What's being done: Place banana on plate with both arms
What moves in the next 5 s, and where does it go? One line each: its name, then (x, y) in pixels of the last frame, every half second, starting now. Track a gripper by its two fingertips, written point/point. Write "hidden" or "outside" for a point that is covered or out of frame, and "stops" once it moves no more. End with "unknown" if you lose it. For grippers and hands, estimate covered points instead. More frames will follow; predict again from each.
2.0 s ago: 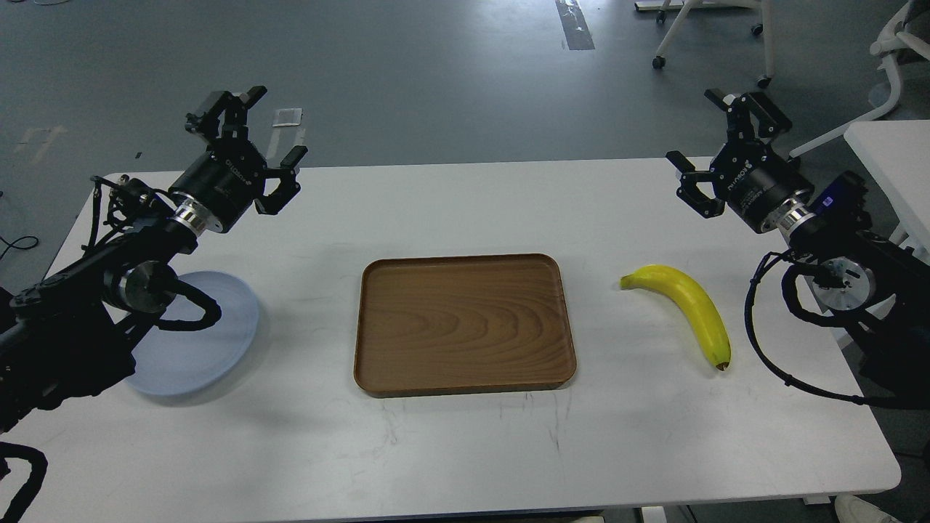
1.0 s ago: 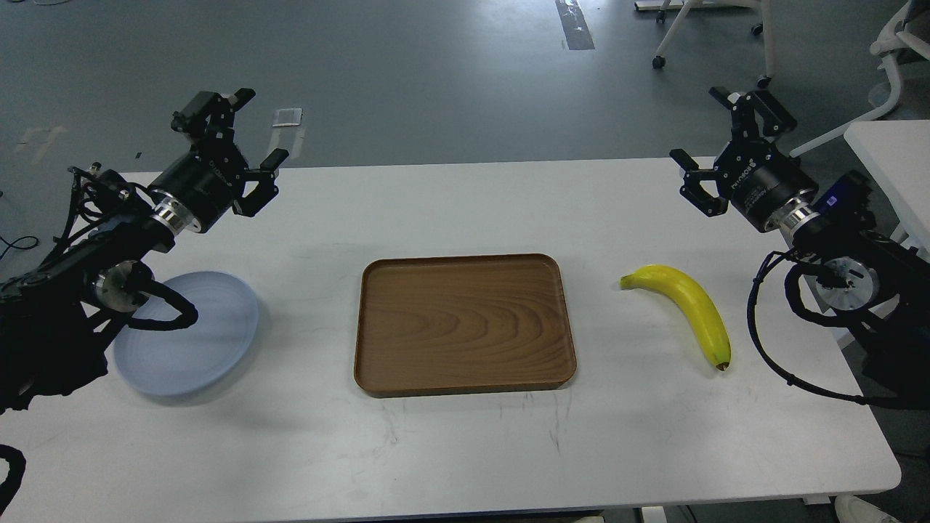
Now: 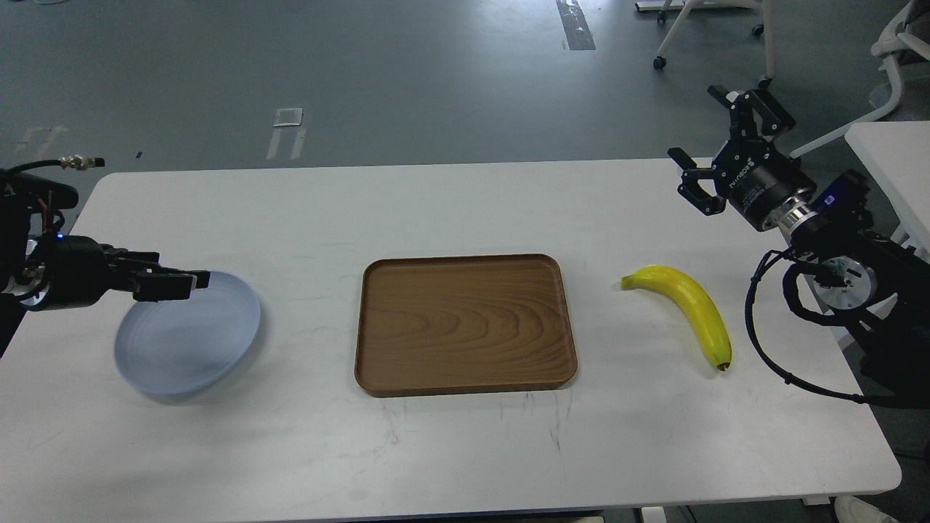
light blue plate: (187, 333) (187, 333) (187, 333) (186, 333) (184, 333) (182, 333) (198, 311) (301, 253) (408, 287) (477, 313) (478, 311)
robot's left gripper: (216, 268)/(170, 255) (146, 305)/(93, 301) (148, 317)/(99, 320) (143, 318)/(103, 322) (135, 322)/(116, 324) (121, 332)/(121, 332) (136, 298)/(136, 298) (251, 218)/(251, 218) (397, 248)/(397, 248) (441, 269)/(441, 269) (437, 266)/(437, 266)
robot's right gripper: (713, 89)/(674, 147) (716, 87)/(677, 145) (716, 88)/(676, 146) (716, 90)/(676, 147) (716, 90)/(677, 147) (716, 91)/(677, 148) (716, 91)/(677, 148) (719, 69)/(677, 128) outside outside outside/(675, 10)

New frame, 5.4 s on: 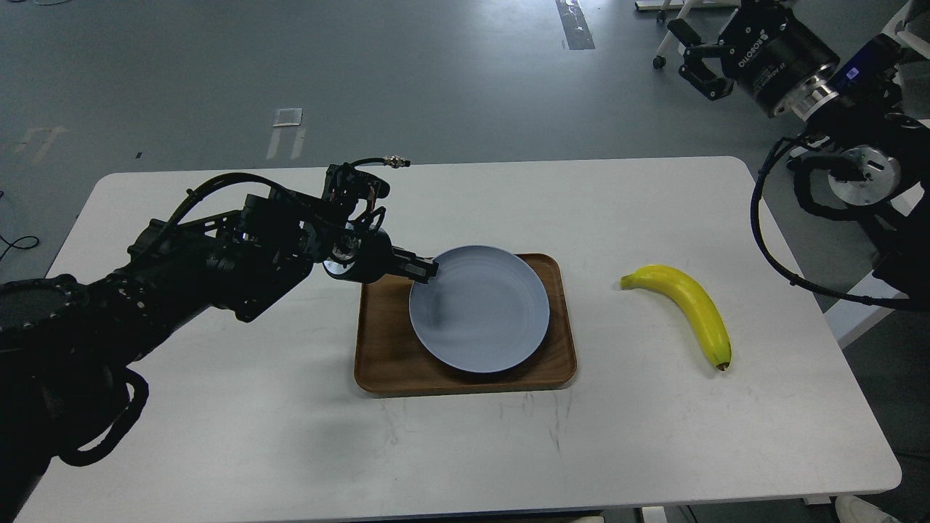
robot's left gripper: (438, 268)/(438, 268) (441, 283)/(423, 277) (457, 236)/(415, 229) (380, 4)/(364, 57) outside/(325, 7) outside outside outside stops
robot's right gripper: outside/(675, 17) outside/(677, 25) outside/(687, 25) outside/(734, 13) outside/(736, 14) outside/(763, 39) (717, 69)/(740, 105) (693, 154)/(734, 157) (693, 255)/(737, 232) (683, 292)/(726, 267) (662, 306)/(702, 283)

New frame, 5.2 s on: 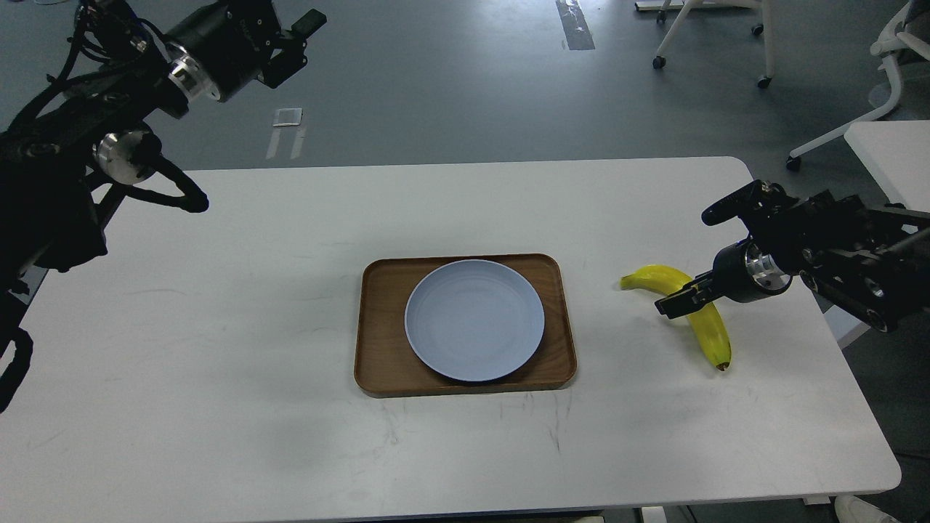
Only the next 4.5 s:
yellow banana: (687, 305) (647, 276) (592, 236) (529, 223) (506, 255) (483, 287) (479, 297) (477, 305) stops
robot's left gripper: outside/(317, 1) outside/(319, 2) outside/(314, 0) outside outside outside outside outside outside/(289, 18) (265, 31)/(301, 90)
robot's right gripper: (662, 308)/(696, 288) (679, 309)/(689, 302) (660, 228)/(670, 221) (504, 237)/(513, 229) (460, 287)/(471, 278) (475, 288)/(488, 279) (466, 296)/(492, 278) (454, 279)/(490, 257) (580, 38)/(593, 88) (677, 35)/(650, 96)

